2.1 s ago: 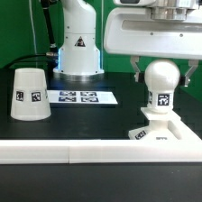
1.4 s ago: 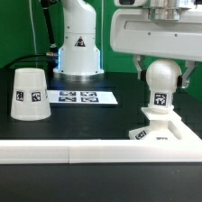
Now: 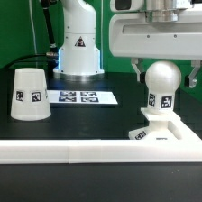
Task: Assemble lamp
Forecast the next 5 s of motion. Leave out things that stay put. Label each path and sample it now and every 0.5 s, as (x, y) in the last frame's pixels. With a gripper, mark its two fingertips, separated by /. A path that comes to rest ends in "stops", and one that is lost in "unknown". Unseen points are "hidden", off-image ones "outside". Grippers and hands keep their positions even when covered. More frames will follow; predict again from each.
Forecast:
gripper: (147, 83)/(186, 86) (145, 85)/(187, 84) (146, 88)/(181, 82) (150, 89)/(174, 82) (161, 90)/(165, 82) (165, 90)/(158, 82) (162, 89)/(158, 83) (152, 89)/(164, 84) (148, 88)/(169, 85) (145, 87)/(175, 86) (143, 86)/(177, 86)

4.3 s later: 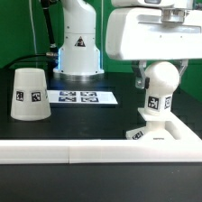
gripper: (146, 87)/(172, 85) (144, 86)/(177, 86) (144, 86)/(178, 87) (151, 86)/(179, 89) (156, 86)/(178, 89) (152, 82)/(190, 82) (149, 84)/(191, 81) (149, 84)/(184, 79) (151, 85)/(177, 80) (161, 91)/(168, 84) (169, 92)/(162, 85)

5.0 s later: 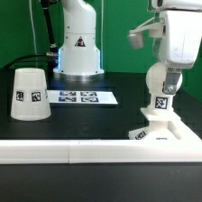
white lamp bulb: (163, 87) (163, 88) (161, 88) (161, 88) (161, 87) (160, 86) (156, 86) stops
white lamp base: (157, 130) (157, 130) (156, 130) (155, 130) (155, 130) (156, 129) (152, 129) stops
gripper: (169, 92)/(162, 85) (165, 92)/(155, 85) (163, 92)/(154, 85) (152, 90)/(162, 87) (147, 89)/(168, 87) (143, 87)/(174, 87) (139, 85)/(173, 88) (138, 85)/(173, 88) (135, 72)/(174, 74) (117, 66)/(153, 68) (94, 69)/(128, 69)

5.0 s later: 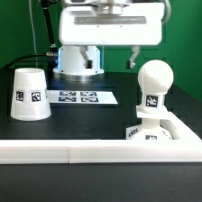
white lamp shade: (31, 95) (31, 95) (31, 95) (31, 95) (31, 95) (31, 94) (33, 92) (46, 87) (91, 67) (103, 60) (122, 41)
gripper: (94, 69)/(128, 69) (53, 66)/(86, 67) (48, 67)/(81, 68) (38, 68)/(70, 69) (33, 76)/(65, 78) (38, 78)/(58, 79) (47, 78)/(49, 78) (60, 74)/(62, 74) (107, 50)/(109, 50) (122, 41)/(124, 40) (141, 20)/(144, 19)

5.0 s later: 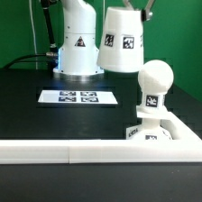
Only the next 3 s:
white lamp shade: (122, 41) (146, 27) (152, 53) (151, 78) (144, 86) (137, 87) (133, 88)
white lamp base: (151, 129) (151, 130) (149, 130) (147, 130) (140, 128) (134, 127) (129, 127)
gripper: (141, 20)/(144, 19) (166, 6)/(169, 5) (174, 29)/(177, 29) (171, 57)/(174, 57) (164, 62)/(173, 61) (152, 56)/(190, 56) (167, 58)/outside

